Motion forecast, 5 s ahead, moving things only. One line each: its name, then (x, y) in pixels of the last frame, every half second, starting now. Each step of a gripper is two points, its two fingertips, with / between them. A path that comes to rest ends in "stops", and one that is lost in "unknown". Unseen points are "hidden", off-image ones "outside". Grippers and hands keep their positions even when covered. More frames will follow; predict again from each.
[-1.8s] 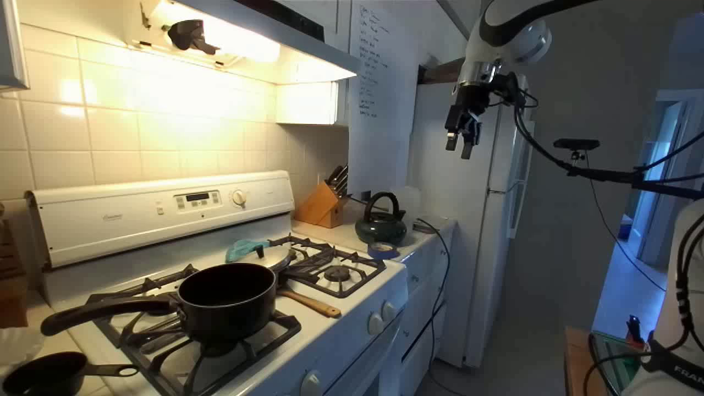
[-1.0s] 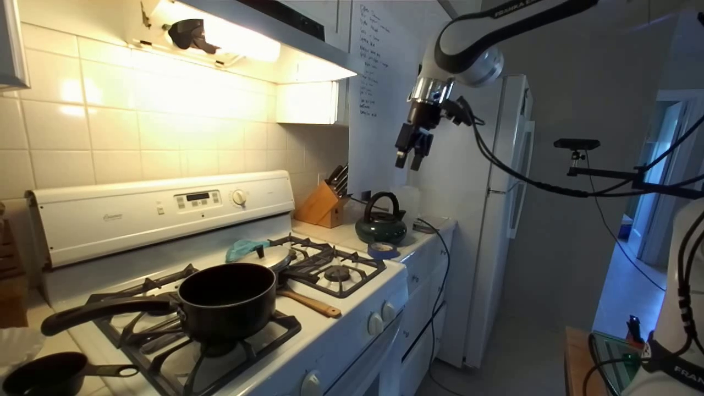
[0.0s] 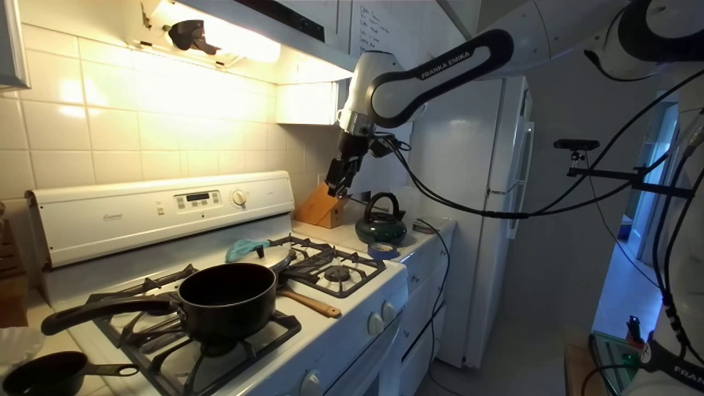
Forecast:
gripper: (346, 186)/(332, 194) (342, 188)/(327, 197) (303, 200)/(288, 211) (287, 223)/(274, 236) (281, 236)/(269, 250) (274, 239)/(262, 254) (276, 241)/(264, 255) (274, 241)/(263, 254) (269, 226)/(256, 241) (266, 227)/(253, 243) (266, 235)/(253, 252)

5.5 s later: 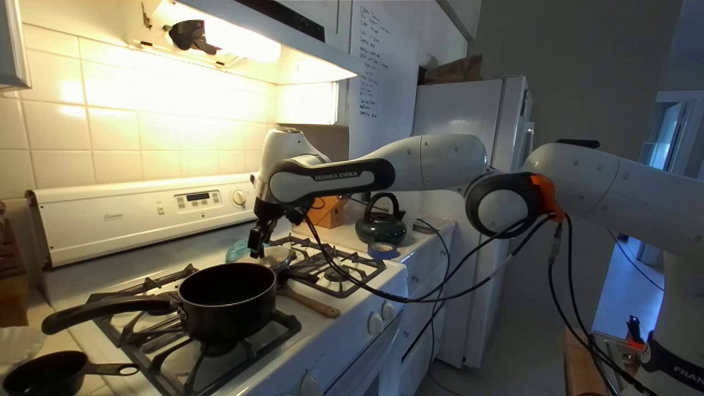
silver pot lid with black knob: (265, 259) (264, 258) (263, 257) (251, 236) (251, 221) (271, 213) (301, 212) (308, 216) (313, 218) (302, 211) (294, 217)
gripper: (266, 241)/(255, 255) (262, 247)/(258, 252) (261, 245)/(257, 250) (254, 220)/(250, 224) (244, 208)/(240, 212) (272, 199)/(267, 202) (307, 200)/(301, 203) (323, 213)/(316, 215) (316, 205)/(310, 207) (308, 200)/(301, 201) (297, 201)/(291, 202)

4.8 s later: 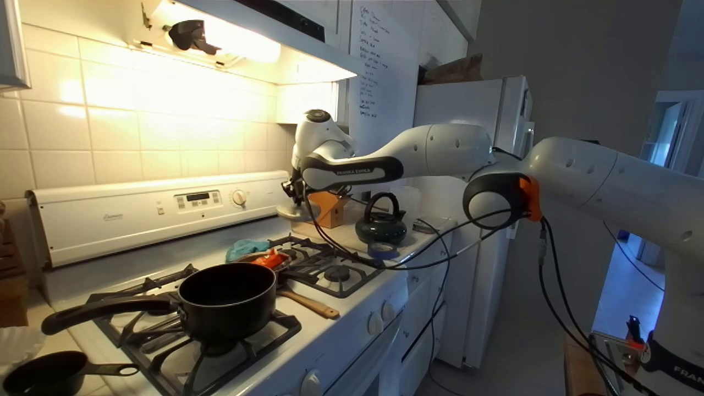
silver pot lid with black knob: (298, 211) (289, 225) (294, 236) (301, 240) (304, 237) (303, 240) stops
gripper: (303, 198)/(296, 199) (294, 214)/(288, 215) (301, 230)/(295, 231) (308, 229)/(302, 231) (307, 227)/(301, 229) (308, 229)/(302, 231) (306, 229)/(297, 231) (311, 225)/(289, 230) (295, 220)/(273, 229) (295, 234)/(280, 246) (298, 237)/(285, 249)

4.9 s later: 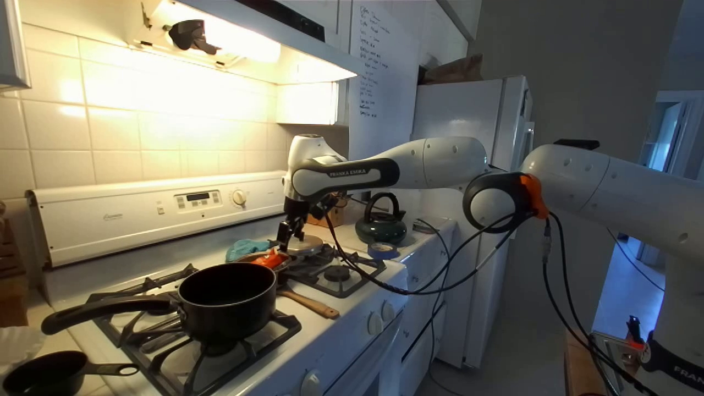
small silver pot: (265, 270) (265, 270) (265, 270) (265, 269) (265, 269) (265, 268) (263, 265) (256, 256) stops
gripper: (298, 236)/(285, 249) (297, 242)/(283, 254) (296, 249)/(288, 256) (293, 251)/(286, 257) (292, 249)/(280, 256) (286, 254)/(282, 256) (283, 253)/(281, 253) (281, 233)/(279, 234) (282, 229)/(280, 229) (290, 234)/(277, 236) (296, 239)/(279, 243)

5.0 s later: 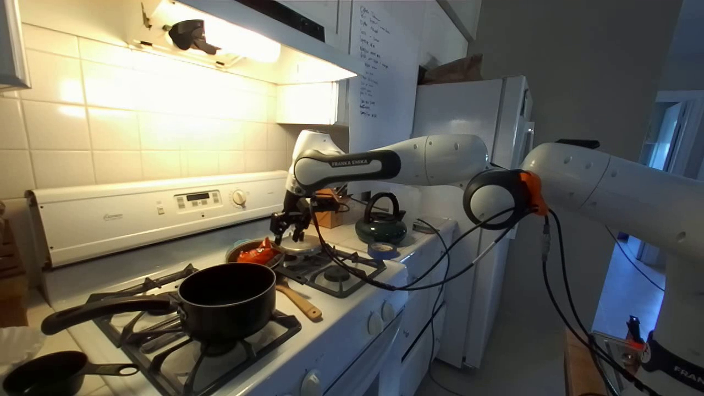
small silver pot: (256, 259) (253, 260) (254, 261) (258, 261) (253, 255) (247, 244) (245, 250) (256, 252) (271, 254) (273, 247) (271, 236)
orange-red toy: (256, 255) (254, 256) (255, 257) (259, 257) (253, 251) (246, 239) (246, 245) (258, 245) (272, 247) (274, 240) (271, 230)
wooden spatula: (294, 297) (295, 295) (298, 293) (305, 288) stops
gripper: (296, 239)/(279, 243) (290, 250)/(277, 254) (282, 253)/(276, 255) (279, 253)/(278, 253) (275, 248)/(273, 249) (270, 234)/(268, 234) (271, 243)/(269, 243) (286, 240)/(284, 240) (299, 244)/(298, 244) (300, 245)/(298, 245) (299, 233)/(298, 233)

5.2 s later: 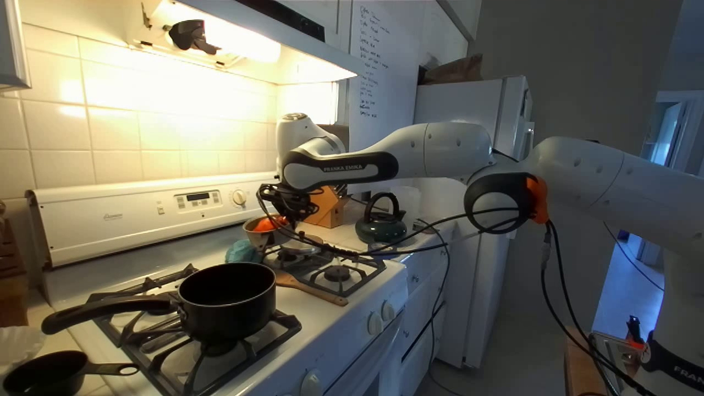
small silver pot: (269, 232) (263, 229) (259, 229) (252, 234) (245, 239) (240, 244) (256, 238) (272, 233) (283, 229) (287, 224) (273, 219)
orange-red toy: (269, 225) (261, 222) (256, 223) (250, 229) (243, 235) (238, 239) (255, 234) (272, 228) (283, 224) (286, 219) (271, 215)
gripper: (295, 226)/(293, 226) (286, 222)/(284, 221) (284, 223)/(282, 223) (278, 229)/(276, 229) (265, 241)/(263, 241) (267, 242)/(265, 241) (277, 234)/(275, 233) (298, 227)/(296, 227) (315, 217)/(314, 217) (311, 216)/(309, 216) (279, 207)/(278, 207)

